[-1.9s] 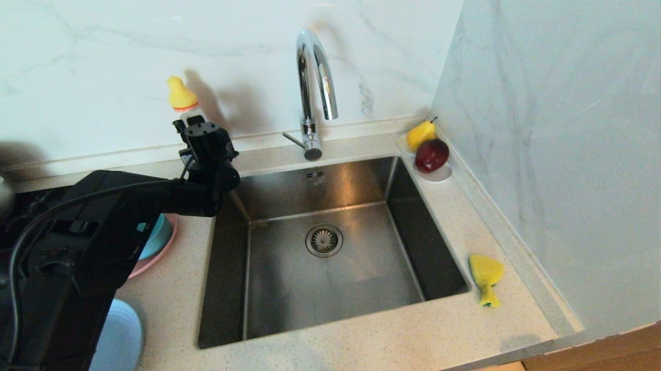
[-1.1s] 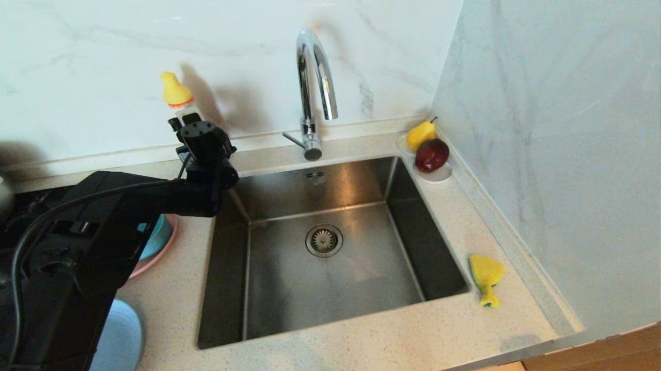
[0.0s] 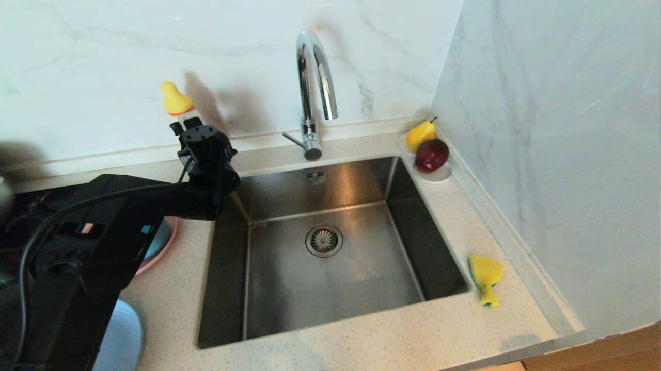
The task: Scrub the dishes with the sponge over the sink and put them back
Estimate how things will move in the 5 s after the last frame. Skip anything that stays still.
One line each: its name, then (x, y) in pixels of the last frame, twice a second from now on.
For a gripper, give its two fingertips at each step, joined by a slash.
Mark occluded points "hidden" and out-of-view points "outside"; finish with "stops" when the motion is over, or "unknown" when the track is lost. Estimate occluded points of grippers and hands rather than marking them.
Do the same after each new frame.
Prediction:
robot's left gripper: (185, 144)/(212, 135) (172, 133)/(209, 120) (127, 81)/(177, 63) outside (68, 29)/(70, 29) (180, 60)/(181, 60) (246, 67)/(247, 67) (273, 96)/(274, 95) (283, 114)/(283, 114) (287, 126)/(287, 126) (285, 130)/(285, 129)

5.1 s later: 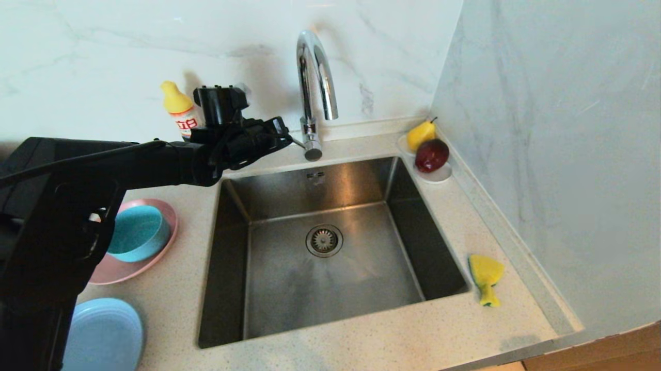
robot's left gripper: (284, 131)/(284, 130) (283, 133)/(284, 133) (285, 138)/(286, 138) (288, 147)/(288, 146) (281, 139)/(282, 139) (244, 80)/(244, 80) (107, 5)/(108, 4) outside outside outside outside

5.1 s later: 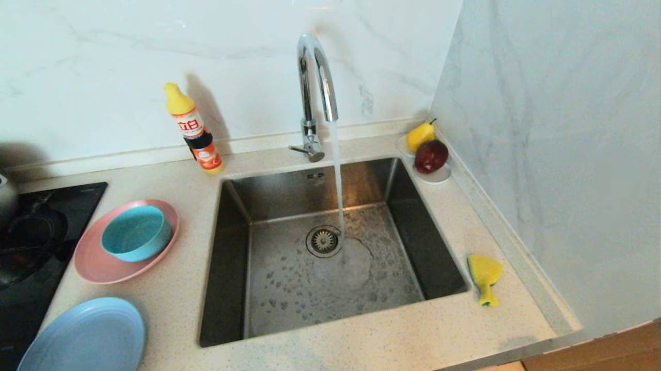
robot's right gripper: outside outside outside outside outside (598, 238)/(599, 238) (558, 241)/(559, 240) (528, 255)/(529, 255) (518, 279)/(519, 279) (515, 303)/(516, 303) (493, 306)/(506, 304)

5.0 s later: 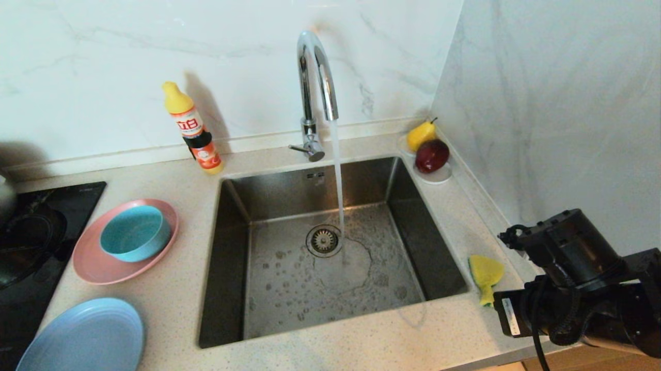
robot's right gripper: (493, 306)/(506, 304) (469, 313)/(512, 312) (455, 315)/(510, 319) (447, 307)/(503, 314) (443, 290)/(498, 299) (441, 287)/(495, 296) (443, 274)/(496, 285) (443, 274)/(495, 284) (454, 278)/(484, 284) (469, 281)/(470, 281) (473, 276)/(474, 276)

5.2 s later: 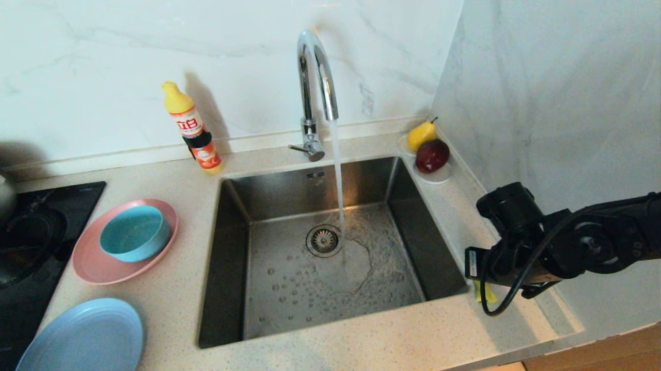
yellow and green sponge: (483, 274) (480, 274) (480, 274) (480, 274) (481, 274) (481, 275) (481, 272) (469, 265) (459, 275) (454, 273) (449, 272)
robot's right gripper: (474, 275)/(475, 275) (461, 273)/(490, 279) (456, 274)/(501, 283) (455, 281)/(506, 290) (460, 283)/(502, 290) (480, 287)/(481, 287) (480, 283)/(481, 283) (468, 279)/(469, 279) (460, 294)/(461, 294) (456, 301)/(457, 300) (451, 294)/(452, 293)

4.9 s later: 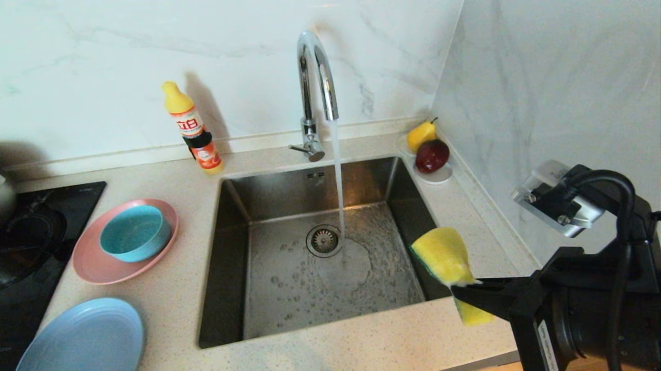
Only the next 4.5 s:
yellow and green sponge: (450, 271) (438, 274) (426, 278) (422, 278) (422, 277) (424, 278) (419, 280) stops
robot's left gripper: outside outside outside outside outside outside outside outside outside (10, 256)/(51, 231)
robot's right gripper: (452, 294)/(453, 293) (440, 299)/(441, 299) (423, 306)/(424, 305) (426, 302)/(427, 301) (425, 299)/(426, 298) (428, 300)/(429, 299) (423, 302)/(424, 302) stops

